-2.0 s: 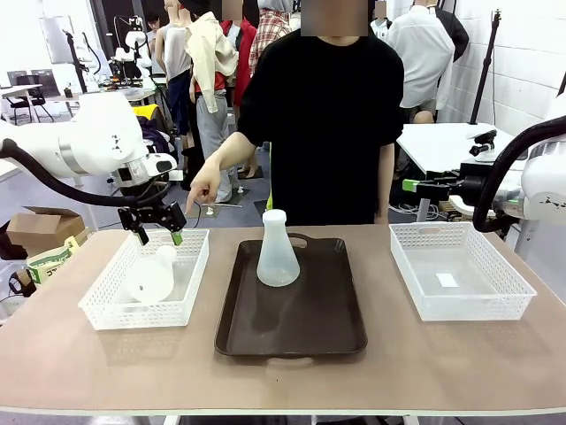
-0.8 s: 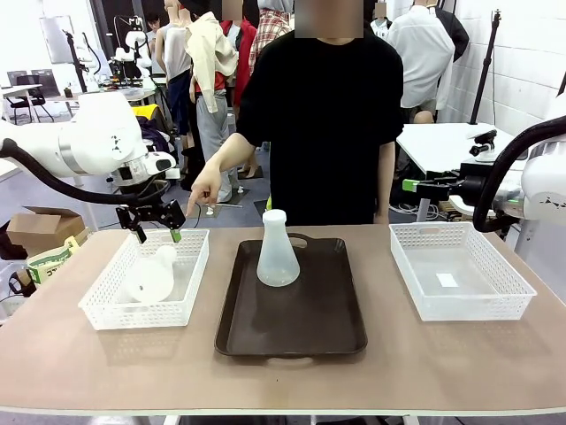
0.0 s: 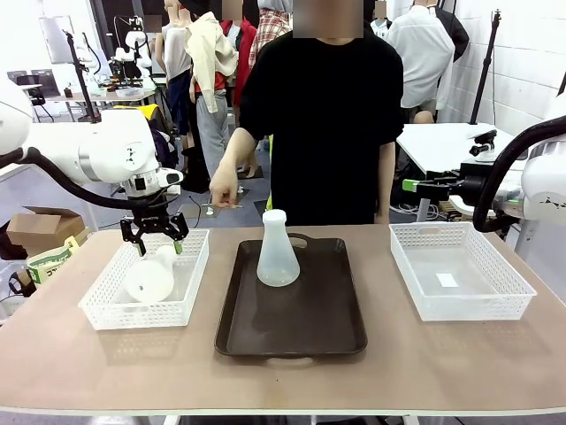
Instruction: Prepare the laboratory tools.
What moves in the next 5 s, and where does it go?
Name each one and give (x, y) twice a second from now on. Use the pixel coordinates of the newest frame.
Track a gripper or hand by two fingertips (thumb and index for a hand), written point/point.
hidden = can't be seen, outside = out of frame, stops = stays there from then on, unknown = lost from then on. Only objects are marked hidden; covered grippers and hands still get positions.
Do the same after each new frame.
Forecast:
hand on the left: (227, 201)/(214, 206) (266, 220)/(258, 225) (267, 227)/(261, 233) (269, 231)/(264, 238) stops
robot's left gripper: (178, 254)/(143, 255) (181, 256)/(147, 259) (181, 256)/(147, 260) (182, 257)/(148, 261) (179, 259)/(155, 261) stops

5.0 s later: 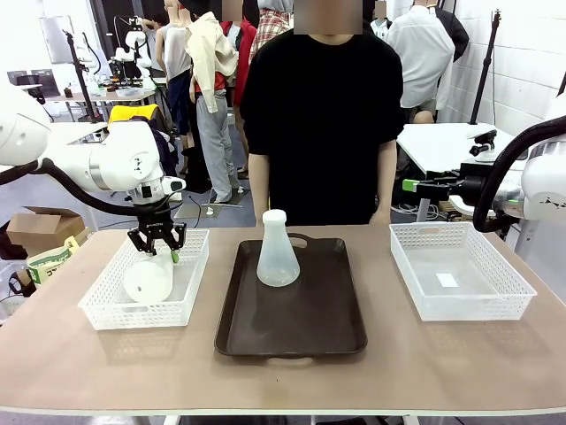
translucent plastic conical flask: (149, 276) (148, 270) (128, 253) (125, 247) (125, 246) (146, 222) (172, 203) (192, 196) (199, 197) (214, 196) (242, 216)
hand on the right: (370, 223)/(374, 230) (363, 191)/(355, 193) (345, 189)/(343, 197) (322, 212)/(324, 236) (320, 215)/(323, 243) (322, 215)/(326, 242) (324, 213)/(328, 240) (325, 212)/(329, 240) (327, 212)/(331, 242) stops
robot's left gripper: (176, 262)/(156, 264) (176, 260)/(156, 262) (157, 234)/(135, 236) (156, 226)/(135, 230) (157, 227)/(136, 231) (173, 202)/(154, 207) (201, 140)/(191, 143) (220, 170)/(215, 172) (218, 170)/(214, 173) (223, 129)/(221, 128) (244, 160)/(250, 145)

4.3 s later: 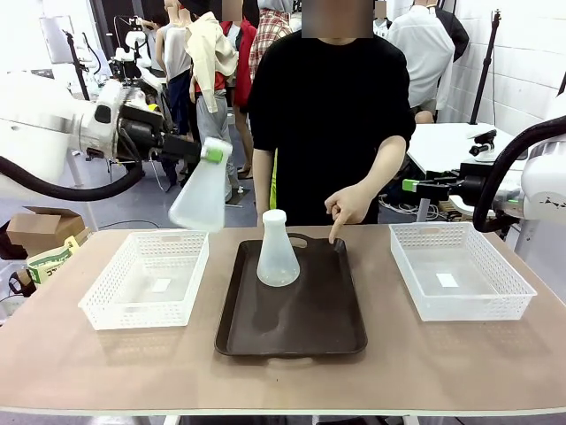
translucent plastic conical flask: (203, 189) (231, 208) (259, 227) (283, 245) (286, 257) (297, 286) (300, 275) (297, 295) (297, 294) (292, 295) (289, 296)
hand on the right: (327, 212)/(332, 243) (328, 212)/(332, 245) (328, 212)/(332, 247) (328, 211)/(332, 247) (330, 206)/(330, 238) (362, 214)/(366, 224) (375, 222)/(378, 231) (373, 221)/(374, 229) outside outside outside
robot's left gripper: (221, 156)/(218, 158) (225, 134)/(230, 123) (277, 187)/(280, 169) (295, 215)/(299, 196) (298, 230)/(302, 210) (313, 266)/(316, 243) (314, 259)/(316, 238) (316, 278)/(317, 258) (314, 280)/(314, 256) (304, 294)/(306, 262) (300, 294)/(304, 263)

